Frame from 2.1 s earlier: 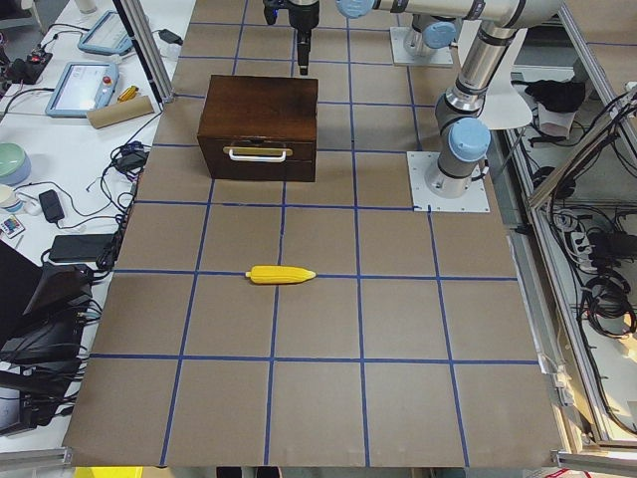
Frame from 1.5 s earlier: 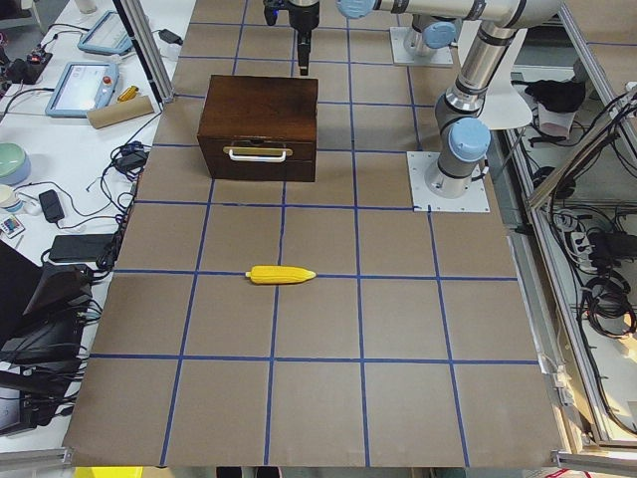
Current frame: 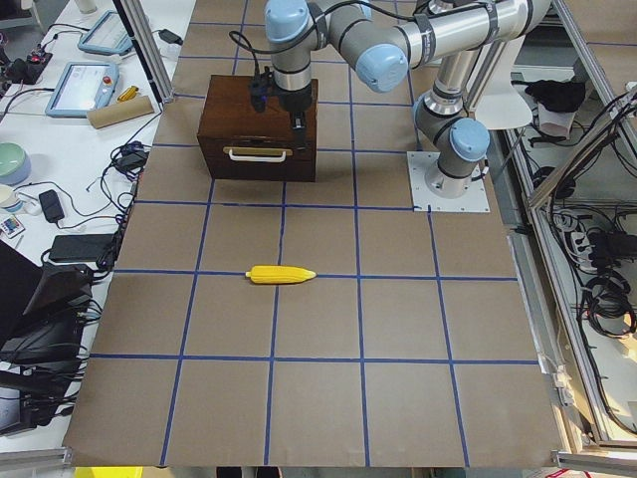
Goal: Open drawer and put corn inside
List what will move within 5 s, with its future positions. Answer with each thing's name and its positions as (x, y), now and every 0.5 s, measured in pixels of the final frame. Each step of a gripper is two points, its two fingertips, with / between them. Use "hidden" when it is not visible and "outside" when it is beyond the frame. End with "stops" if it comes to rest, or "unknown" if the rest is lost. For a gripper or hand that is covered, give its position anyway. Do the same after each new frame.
wooden drawer with white handle: (258, 135) (258, 135) (258, 135) (258, 135) (258, 136) (258, 138) (258, 141) (258, 144) (257, 149) (257, 153) (256, 159)
robot's left gripper: (301, 154)/(299, 128) (289, 194)/(288, 167) (275, 218)/(274, 191) (260, 194)/(262, 166) (257, 180)/(259, 152) (258, 183)/(260, 156) (259, 188)/(261, 160) (259, 192)/(261, 165) (260, 198)/(261, 170) (262, 204)/(262, 176) (262, 211)/(262, 182)

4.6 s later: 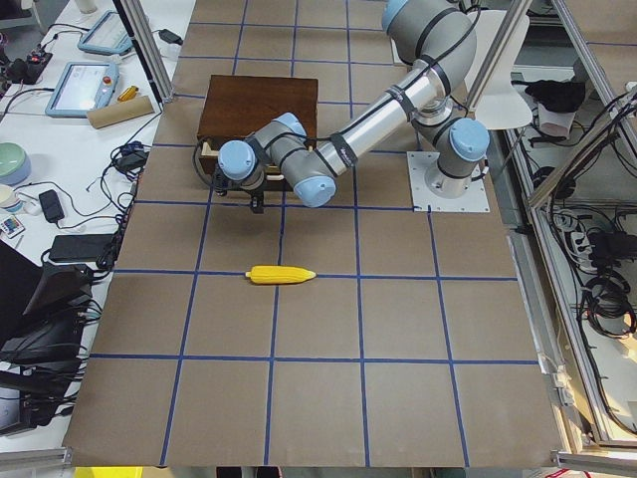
wooden drawer with white handle: (257, 154) (256, 160) (256, 166) stops
robot's left gripper: (262, 205)/(262, 177) (263, 212)/(262, 184) (265, 221)/(263, 192) (266, 227)/(265, 198) (266, 226)/(265, 197) (262, 229)/(262, 199) (261, 257)/(263, 228) (265, 278)/(268, 250) (270, 288)/(272, 261) stops

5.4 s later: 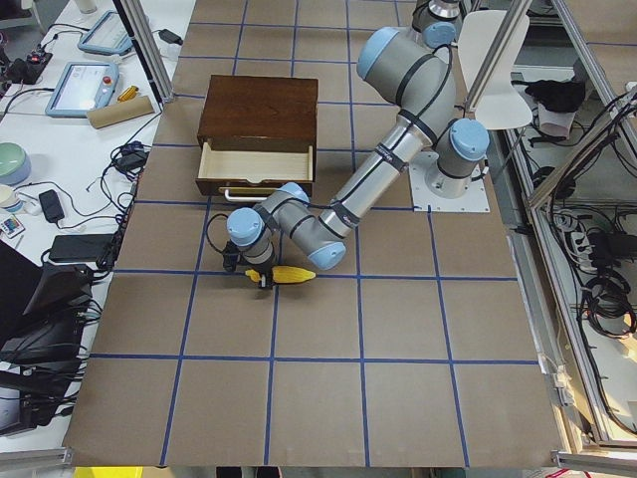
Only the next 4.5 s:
yellow corn cob: (280, 275) (278, 263) (276, 250) (274, 221) (274, 176) (273, 159) (272, 165) (270, 171) stops
robot's left gripper: (272, 284)/(273, 271) (272, 283)/(273, 271) (269, 273)/(270, 265) (270, 231)/(270, 229) (268, 184)/(268, 182) (270, 163)/(270, 161) (269, 168)/(269, 155) (267, 169)/(267, 144) (269, 128)/(268, 105) (288, 80)/(288, 60)

